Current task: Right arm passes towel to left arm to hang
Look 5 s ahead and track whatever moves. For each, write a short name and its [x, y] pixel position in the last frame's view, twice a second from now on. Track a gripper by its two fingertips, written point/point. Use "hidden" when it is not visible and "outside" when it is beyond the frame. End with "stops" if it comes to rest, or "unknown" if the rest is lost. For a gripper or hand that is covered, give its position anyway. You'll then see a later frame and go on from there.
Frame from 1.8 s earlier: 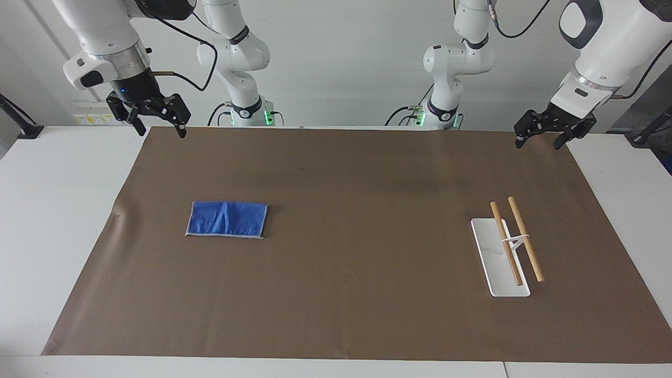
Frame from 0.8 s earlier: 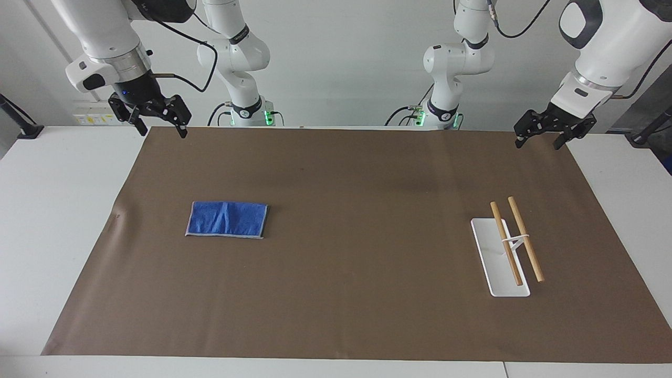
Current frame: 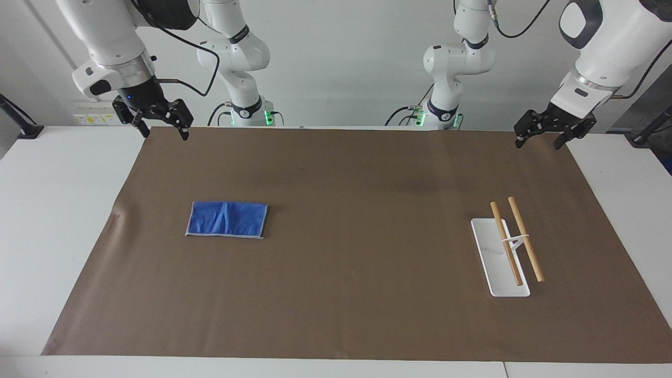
blue towel: [227, 219] [227, 219] [227, 219] [227, 219] [227, 220] [231, 223] [245, 222] [284, 210] [338, 191] [385, 161] [413, 144]
robot's left gripper: [520, 145]/[556, 146] [520, 145]/[556, 146] [520, 145]/[556, 146] [520, 145]/[556, 146] [520, 145]/[556, 146] [520, 145]/[556, 146] [520, 145]/[556, 146] [520, 145]/[556, 146] [514, 137]/[550, 139] [478, 140]/[506, 146] [431, 136]/[445, 134]
robot's right gripper: [148, 135]/[184, 138] [174, 171]/[209, 172] [203, 214]/[233, 213] [207, 220]/[235, 219] [210, 222]/[236, 220] [221, 224]/[227, 223] [231, 215]/[233, 215] [272, 207]/[274, 206] [331, 185]/[332, 184] [377, 155]/[378, 154] [406, 137]/[406, 136]

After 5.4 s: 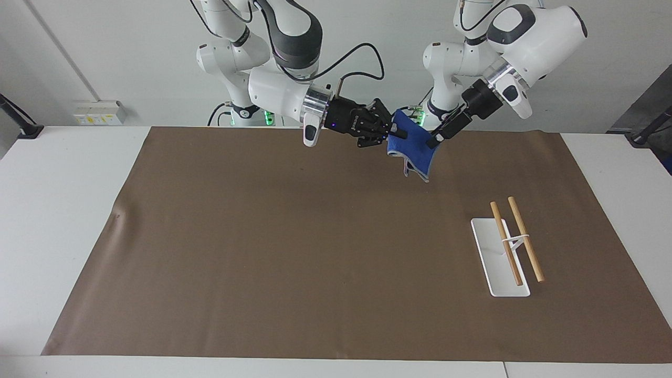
blue towel: [413, 144] [413, 144] [414, 145] [415, 162] [432, 172] [459, 193] [490, 228] [513, 235] [526, 238] stops
robot's left gripper: [430, 145]/[433, 138] [428, 152]/[424, 143] [424, 152]/[424, 152] [434, 155]/[433, 155] [442, 159]/[442, 159] [471, 187]/[471, 186] [505, 225]/[504, 225] [539, 229]/[538, 229] [563, 232]/[563, 231] [568, 234]/[568, 234] [572, 234]/[571, 234]
robot's right gripper: [405, 137]/[406, 136] [406, 137]/[407, 135] [405, 138]/[406, 137] [400, 146]/[403, 140] [359, 178]/[382, 154] [295, 205]/[323, 186] [250, 194]/[282, 185] [196, 163]/[232, 166] [140, 129]/[176, 135] [134, 125]/[169, 131] [138, 124]/[174, 129]

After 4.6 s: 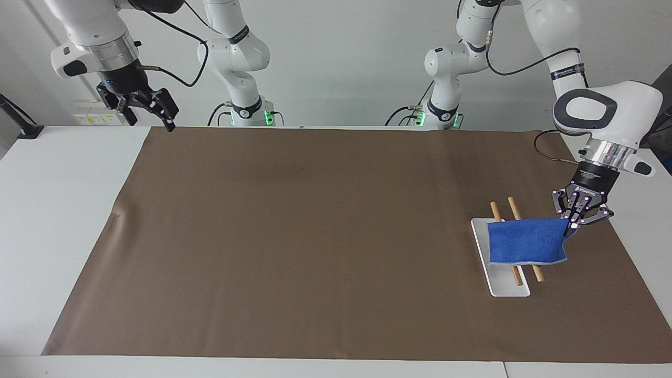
blue towel: [528, 242] [529, 242] [515, 245] stops
robot's left gripper: [567, 235]/[566, 235] [576, 235]/[571, 233] [596, 237]/[560, 221] [605, 230]/[570, 211] [565, 209]/[543, 189] [500, 194]/[499, 173] [494, 176]/[515, 164] [514, 160]/[549, 159] [530, 142]/[569, 144] [525, 140]/[564, 142] [532, 134]/[569, 136]
robot's right gripper: [135, 123]/[170, 129] [139, 124]/[175, 129] [143, 125]/[179, 130] [146, 132]/[182, 136] [155, 138]/[192, 141] stops

